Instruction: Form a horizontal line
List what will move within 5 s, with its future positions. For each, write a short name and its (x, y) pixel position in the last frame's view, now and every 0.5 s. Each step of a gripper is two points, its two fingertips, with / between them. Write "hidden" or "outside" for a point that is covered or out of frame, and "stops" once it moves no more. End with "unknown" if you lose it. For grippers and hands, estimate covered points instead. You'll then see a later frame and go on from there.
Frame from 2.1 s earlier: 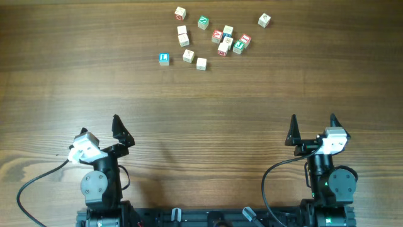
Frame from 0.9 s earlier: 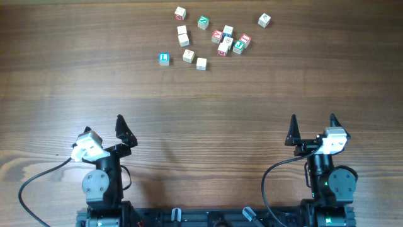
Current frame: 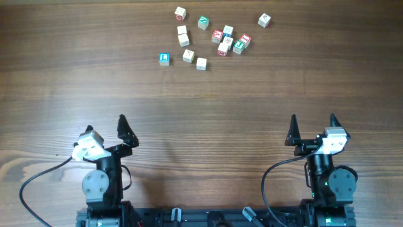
blue L letter block: (164, 59) (164, 59) (164, 59) (164, 59) (164, 59) (164, 59) (164, 59) (164, 59) hidden (164, 61) (162, 84)
robot's left gripper: (91, 127)/(120, 116) (82, 95)/(119, 86) (101, 34)/(134, 26) (146, 36)/(147, 35) (147, 37)/(168, 35) (152, 41)/(168, 40) (153, 55)/(169, 54) (157, 58)/(172, 57) (158, 63)/(173, 62) (159, 58)/(168, 58) (145, 70)/(152, 69)

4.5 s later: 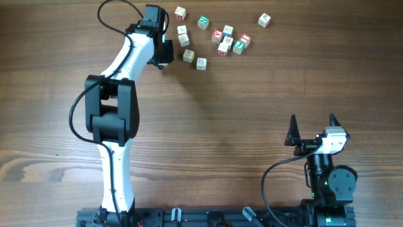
blue L letter block: (164, 59) (162, 82) (162, 102) hidden hidden hidden hidden hidden hidden (166, 108) (166, 108)
robot's left gripper: (159, 58)/(168, 58) (145, 67)/(153, 66) (160, 101)/(167, 101) (164, 109)/(170, 108) (164, 107)/(170, 106) (162, 106)/(169, 105) (161, 110)/(170, 109) (161, 107)/(173, 106) (156, 109)/(177, 109) (141, 14)/(141, 14) (173, 22)/(187, 20)

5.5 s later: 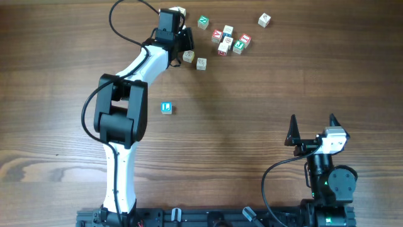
white wooden letter block: hidden hidden hidden hidden (171, 63) (169, 69) (170, 69) (169, 70) (172, 79) (177, 95) (181, 111)
robot's left gripper: (175, 39)/(191, 36) (171, 38)/(189, 35) (169, 43)/(181, 41) (168, 41)/(174, 40) (166, 60)/(172, 59) (165, 66)/(172, 65) (164, 66)/(173, 65) (164, 68)/(172, 66) (170, 75)/(178, 74) (184, 111)/(191, 111) (177, 106)/(186, 106)

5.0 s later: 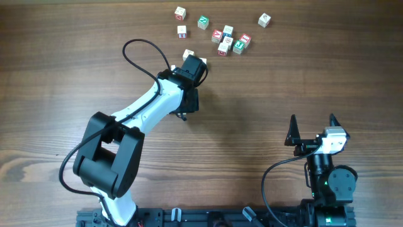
robot's left gripper: (177, 106)/(186, 106) (176, 99)/(188, 98) (195, 107)/(195, 107) (193, 112)/(193, 112) (192, 111)/(193, 111) (191, 108)/(191, 108) (182, 105)/(182, 105) (182, 123)/(182, 123) (177, 121)/(177, 121) (177, 118)/(177, 118) (176, 117)/(176, 117)

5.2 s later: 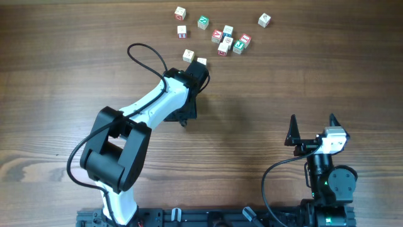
white wooden letter block: (201, 64) (201, 64) (201, 64) (201, 64) (201, 64) (201, 64) (201, 64) (201, 64) hidden hidden (186, 89)
robot's left gripper: (176, 117)/(176, 117) (175, 118)/(175, 118) (174, 116)/(175, 116) (173, 119)/(173, 119) (172, 20)/(172, 20) (185, 0)/(185, 0) (195, 52)/(205, 51) (198, 63)/(209, 63) (197, 63)/(209, 63) (198, 66)/(205, 66) (182, 85)/(188, 85)

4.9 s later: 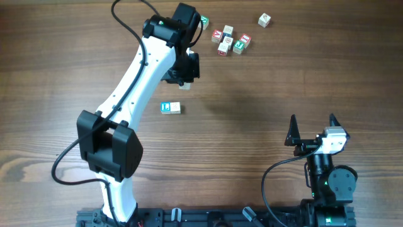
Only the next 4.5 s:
white wooden letter block: (184, 83) (193, 110) (190, 104) (191, 106) (190, 108) (190, 108) stops
robot's left gripper: (182, 80)/(188, 80) (192, 108)/(196, 107) (188, 102)/(192, 101) (191, 105)/(196, 104) (186, 107)/(197, 106) (182, 103)/(193, 101) (193, 100)/(199, 99) (203, 105)/(203, 105) (197, 99)/(197, 99) (193, 105)/(193, 105)

